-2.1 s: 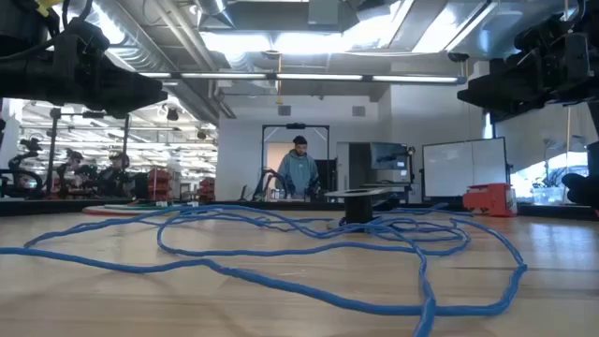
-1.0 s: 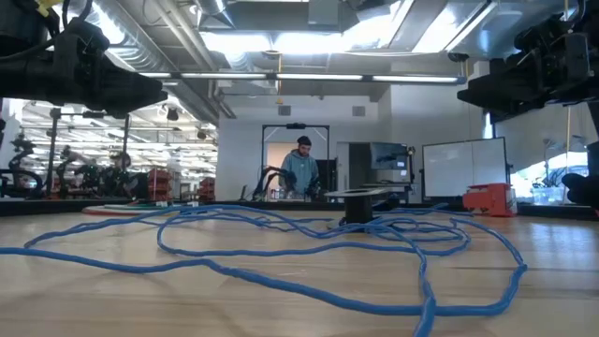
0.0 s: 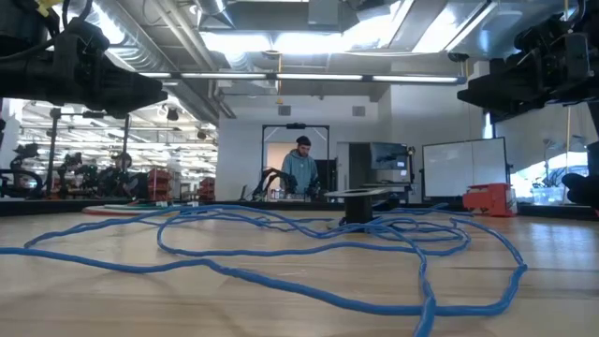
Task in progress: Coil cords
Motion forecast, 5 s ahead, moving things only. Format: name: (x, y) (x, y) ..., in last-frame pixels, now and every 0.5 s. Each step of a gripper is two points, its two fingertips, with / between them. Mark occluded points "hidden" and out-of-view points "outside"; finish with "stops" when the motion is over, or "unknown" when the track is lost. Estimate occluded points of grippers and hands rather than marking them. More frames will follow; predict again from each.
black spool: (358, 208) (358, 208) (358, 208) (358, 208) (358, 208) (358, 208) (358, 208) (358, 208) (358, 208) (358, 207) (349, 195)
robot's left gripper: (169, 99)/(164, 91) (169, 99)/(164, 91) (169, 99)/(164, 91) (170, 89)/(165, 77) (170, 70)/(165, 52) (178, 36)/(170, 16) (239, 59)/(236, 42) (256, 83)/(254, 70) (258, 70)/(257, 57) stops
robot's right gripper: (468, 85)/(458, 96) (468, 85)/(458, 96) (462, 75)/(456, 79) (470, 42)/(458, 64) (461, 58)/(456, 79) (450, 17)/(437, 42) (429, 55)/(417, 81) (437, 152)/(417, 153) (410, 198)/(382, 170) (381, 207)/(358, 177) (361, 191)/(360, 190)

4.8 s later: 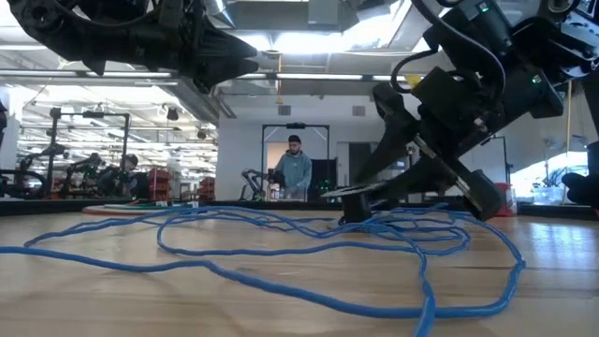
black spool: (357, 206) (339, 180) (351, 92) (348, 102) (347, 96) (347, 91) (347, 89) (348, 87) (350, 80) (349, 81) (369, 64)
blue cord: (328, 248) (322, 245) (298, 239) (294, 240) (293, 239) (292, 239) (290, 239) (289, 239) (288, 239) (290, 239) (299, 249)
robot's left gripper: (259, 67)/(257, 54) (259, 65)/(258, 51) (271, 49)/(273, 33) (313, 76)/(317, 66) (317, 77)/(320, 67) (323, 79)/(327, 70) (330, 93)/(333, 86) (332, 87)/(333, 87) (333, 83)/(333, 83) (333, 83)/(333, 83) (315, 75)/(317, 70)
robot's right gripper: (366, 197)/(355, 182) (358, 177)/(358, 176) (364, 106)/(364, 106) (362, 119)/(362, 119) (360, 114)/(360, 114) (358, 110)/(358, 110) (356, 104)/(355, 104) (353, 98)/(353, 99) (372, 65)/(369, 69) (356, 91)/(355, 91) (373, 68)/(373, 68)

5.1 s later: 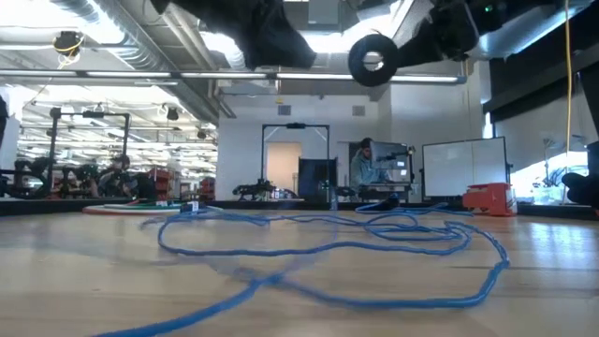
black spool: (373, 60) (359, 67) (357, 51) (358, 61) (358, 62) (358, 63) (353, 44) (346, 27) (337, 43) (328, 59) (325, 71)
blue cord: (301, 252) (289, 251) (286, 251) (286, 252) (286, 252) (286, 252) (285, 252) (289, 251) (311, 250) (334, 248) (343, 248)
robot's left gripper: (311, 66)/(315, 58) (340, 76)/(346, 68) (337, 78)/(342, 74) (334, 78)/(334, 78) (333, 80)/(339, 74) (336, 96)/(340, 93) (311, 90)/(311, 90) (330, 94)/(331, 94) (349, 71)/(349, 71) (348, 33)/(349, 33) (334, 27)/(334, 27)
robot's right gripper: (382, 68)/(382, 68) (369, 74)/(369, 75) (366, 62)/(366, 62) (367, 70)/(367, 70) (368, 71)/(368, 71) (368, 72)/(368, 72) (372, 80)/(372, 81) (350, 36)/(350, 36) (339, 57)/(339, 58) (336, 78)/(336, 78) (336, 82)/(336, 82)

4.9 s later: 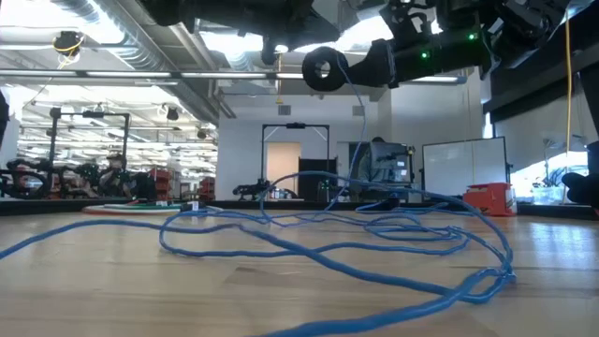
black spool: (325, 68) (327, 81) (325, 75) (325, 75) (325, 75) (326, 75) (326, 73) (327, 76) (327, 69) (328, 63) (328, 59)
blue cord: (343, 247) (343, 252) (352, 255) (353, 253) (354, 252) (354, 252) (355, 253) (358, 253) (352, 252) (346, 251) (342, 250)
robot's left gripper: (338, 29)/(338, 29) (300, 35)/(300, 35) (290, 85)/(291, 85) (311, 160)/(321, 159) (317, 190)/(326, 189) (324, 186)/(328, 187) (344, 165)/(344, 165) (357, 108)/(357, 108) (333, 42)/(333, 42) (289, 63)/(289, 63) (279, 98)/(279, 98)
robot's right gripper: (336, 82)/(336, 82) (337, 88)/(337, 88) (335, 84)/(335, 84) (335, 84)/(335, 84) (336, 84)/(336, 84) (335, 83)/(336, 83) (336, 80)/(336, 80) (338, 91)/(338, 91) (339, 95)/(339, 95) (337, 95)/(337, 95) (339, 60)/(339, 60)

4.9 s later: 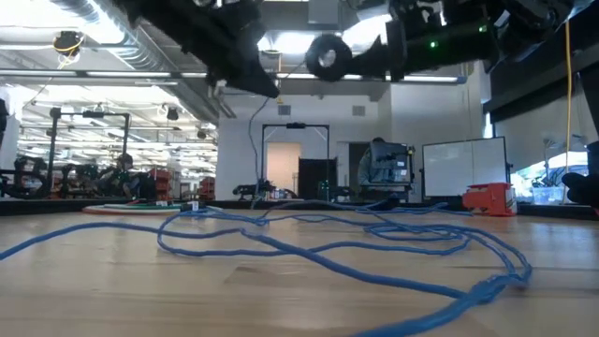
black spool: (328, 58) (328, 62) (328, 67) (328, 78) (322, 87) (318, 77) (324, 70) (327, 72) (325, 67) (314, 59) (309, 71)
robot's left gripper: (277, 95)/(277, 95) (310, 103)/(310, 103) (354, 67)/(354, 67) (329, 44)/(329, 44) (295, 89)/(295, 89) (291, 92)/(293, 92) (285, 103)/(291, 103) (292, 113)/(299, 109) (295, 114)/(296, 113) (316, 119)/(316, 119) (339, 73)/(339, 73)
robot's right gripper: (338, 67)/(338, 67) (340, 45)/(340, 45) (338, 66)/(338, 66) (340, 89)/(341, 89) (336, 85)/(336, 85) (330, 78)/(330, 78) (336, 67)/(336, 67) (338, 72)/(338, 72) (338, 71)/(338, 71) (326, 54)/(327, 54) (321, 73)/(321, 73)

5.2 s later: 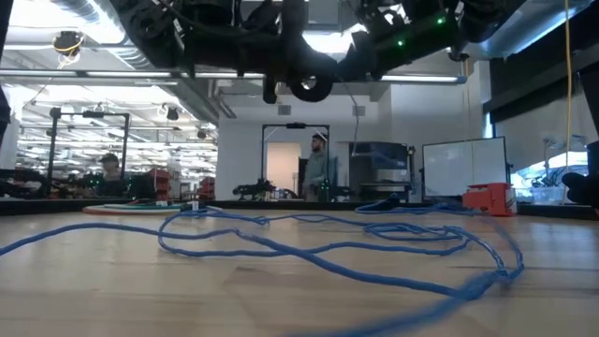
black spool: (311, 81) (316, 94) (319, 103) (320, 105) (321, 106) (322, 107) (315, 77) (311, 74) (310, 93) (310, 105) (314, 90)
blue cord: (346, 249) (341, 250) (333, 251) (327, 250) (312, 248) (298, 247) (277, 250) (268, 251) (267, 251) (265, 249) (264, 246)
robot's left gripper: (336, 61)/(336, 60) (309, 69)/(309, 69) (281, 100)/(281, 100) (287, 108)/(292, 101) (294, 135)/(301, 130) (291, 132)/(291, 132) (288, 132)/(288, 132) (329, 101)/(329, 101) (329, 64)/(329, 63) (290, 91)/(290, 91) (270, 127)/(270, 127)
robot's right gripper: (323, 82)/(323, 82) (328, 96)/(328, 95) (328, 97)/(328, 97) (330, 100)/(330, 100) (330, 100)/(330, 100) (330, 101)/(330, 101) (329, 73)/(329, 73) (314, 64)/(314, 64) (317, 90)/(317, 90) (321, 103)/(321, 103) (319, 90)/(319, 90)

